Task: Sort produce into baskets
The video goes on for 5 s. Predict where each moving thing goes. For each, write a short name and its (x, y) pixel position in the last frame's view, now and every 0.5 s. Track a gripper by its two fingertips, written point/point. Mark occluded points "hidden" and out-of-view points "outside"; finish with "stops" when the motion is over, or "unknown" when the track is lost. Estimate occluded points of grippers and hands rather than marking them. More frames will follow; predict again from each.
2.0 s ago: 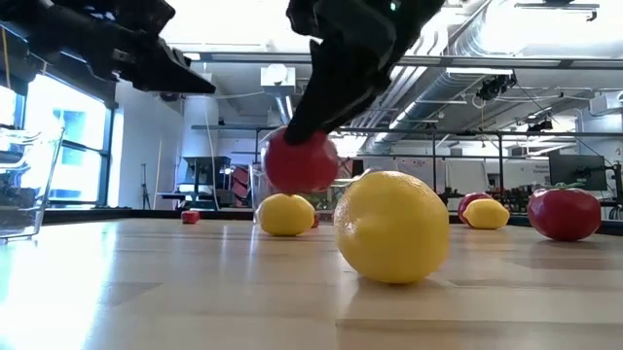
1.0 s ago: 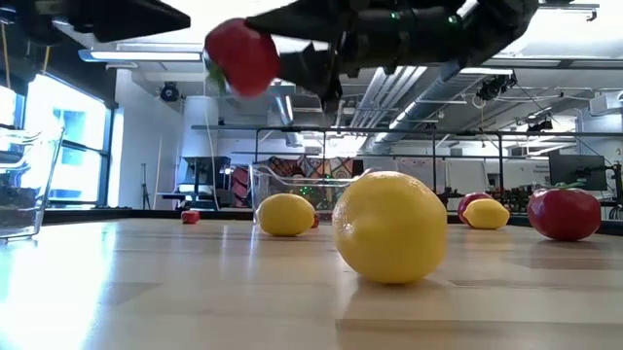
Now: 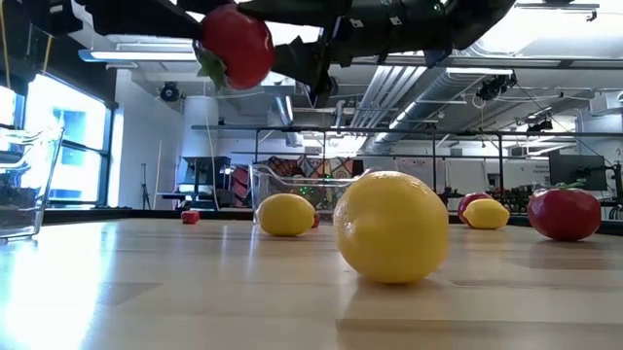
red tomato with green stem: (236, 47) (236, 47) (238, 58) (241, 69) (241, 69) (239, 65) (236, 53) (237, 39) (244, 39) (137, 23) (2, 2)
robot's left gripper: (240, 15)/(207, 33) (239, 16)/(207, 37) (208, 52)/(197, 57) (212, 73)/(205, 75) (224, 64)/(200, 83) (220, 53)/(185, 74) (223, 34)/(186, 53) (244, 17)/(208, 34) (246, 21)/(214, 35) (221, 29)/(185, 37) outside
robot's right gripper: (243, 15)/(244, 51) (242, 12)/(243, 47) (245, 26)/(246, 60) (246, 34)/(247, 66) (248, 38)/(249, 70) (247, 37)/(248, 68) (246, 19)/(245, 53) (246, 4)/(243, 40) (246, 3)/(243, 46) (277, 13)/(280, 45) (288, 53)/(290, 62)

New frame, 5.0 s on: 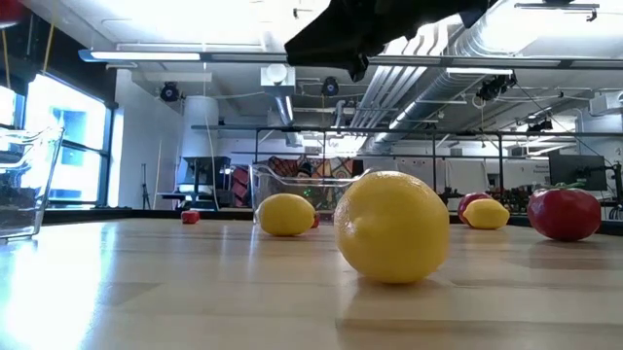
robot's left gripper: outside outside outside outside outside (149, 37)/(148, 37) (258, 49)/(258, 49) (263, 74)/(263, 74) stops
robot's right gripper: (288, 53)/(290, 62) (289, 54)/(289, 54) (291, 57)/(291, 57) (292, 61)/(292, 61) (300, 79)/(300, 79) (315, 93)/(315, 93) (367, 89)/(367, 89) (388, 113)/(389, 113) (456, 150)/(462, 145) (462, 166)/(466, 161) (483, 209)/(475, 197)

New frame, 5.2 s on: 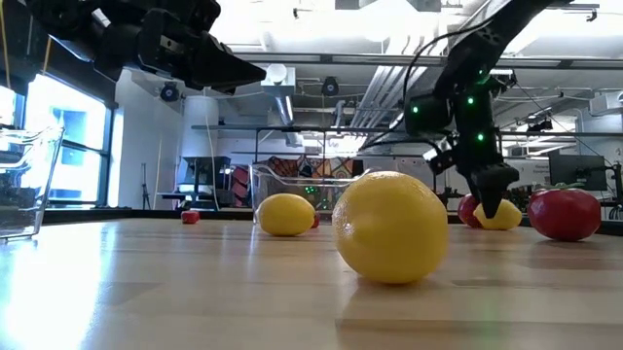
yellow lemon: (498, 214) (503, 212) (500, 181) (534, 84) hidden hidden hidden hidden hidden hidden hidden
robot's left gripper: (264, 75)/(264, 74) (264, 75)/(263, 75) (264, 75)/(263, 75) (264, 75)/(263, 75) (263, 76)/(263, 76) (263, 76)/(263, 76) (263, 76)/(263, 76) (263, 76)/(263, 76) (264, 75)/(263, 75) (266, 91)/(266, 91) (266, 91)/(266, 91)
robot's right gripper: (490, 217)/(481, 206) (495, 222)/(490, 214) (483, 186)/(482, 181) (521, 79)/(523, 85) outside outside outside (536, 101)/(551, 98) (432, 149)/(440, 154) (435, 165)/(451, 163) (464, 185)/(488, 179)

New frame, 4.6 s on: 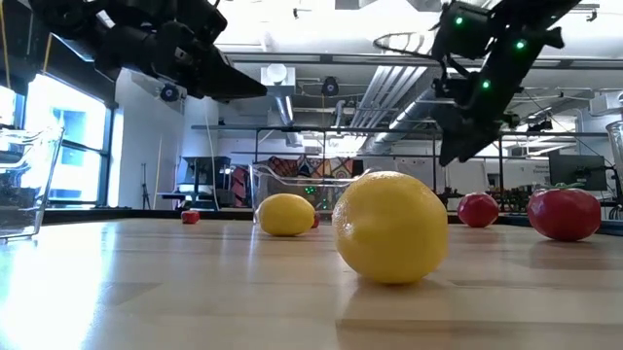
red tomato: (478, 210) (478, 210) (476, 210) (477, 210) (441, 158) (404, 141) (386, 94) (363, 54) (320, 44) (311, 45) (302, 46)
robot's left gripper: (266, 91)/(266, 91) (266, 91)/(266, 91) (266, 91)/(266, 91) (266, 91)/(266, 91) (267, 94)/(267, 94) (266, 95)/(265, 96) (274, 53)/(274, 59) (299, 18)/(308, 31) (306, 35)/(319, 54) (308, 36)/(320, 51) (298, 36)/(304, 48)
robot's right gripper: (442, 165)/(459, 162) (466, 190)/(490, 183) (462, 211)/(487, 204) (468, 210)/(487, 205) (432, 149)/(450, 153) (399, 135)/(415, 146) (391, 71)/(397, 96) (370, 28)/(372, 59) (327, 18)/(329, 52) (324, 30)/(328, 63) (324, 40)/(330, 69)

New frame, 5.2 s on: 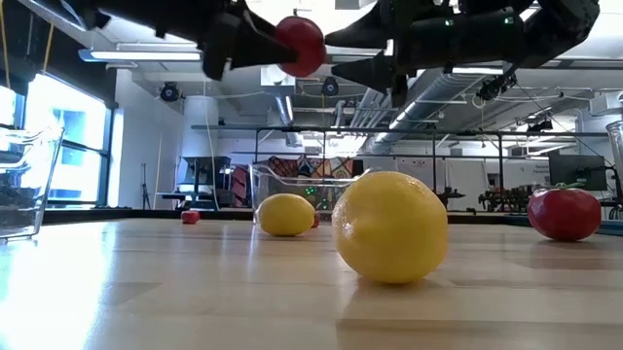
red tomato: (299, 47) (212, 12) hidden hidden hidden hidden hidden hidden hidden hidden hidden
robot's left gripper: (289, 37)/(294, 50) (212, 0)/(195, 1) outside outside outside outside outside outside (27, 21)/outside (148, 45)/outside (214, 45)/(173, 16)
robot's right gripper: (325, 44)/(331, 71) (332, 64)/(341, 86) (333, 74)/(342, 93) (333, 74)/(342, 93) (333, 79)/(343, 97) (333, 80)/(343, 98) (334, 82)/(344, 100) (337, 95)/(348, 110) (301, 127)/(305, 137) (272, 175)/(285, 177) (279, 218)/(293, 216)

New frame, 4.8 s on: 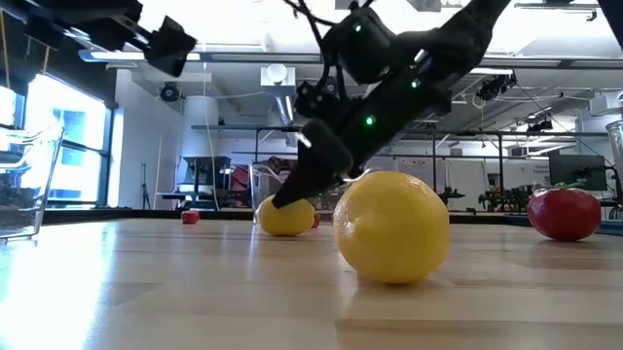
yellow lemon: (285, 215) (284, 209) (370, 94) (594, 14) hidden hidden hidden hidden hidden hidden hidden
robot's left gripper: (190, 43)/(132, 5) (227, 60)/(200, 38) (228, 66)/(203, 43) (228, 67)/(204, 45) (227, 70)/(204, 48) (227, 70)/(204, 49) (227, 70)/(204, 49) (229, 78)/(211, 60) (230, 78)/(212, 62) (229, 82)/(213, 68) (228, 90)/(221, 83)
robot's right gripper: (276, 203)/(290, 201) (281, 212)/(292, 211) (364, 95)/(365, 107) outside outside outside outside outside (478, 138)/(479, 139) (398, 172)/(401, 175) (322, 189)/(344, 198)

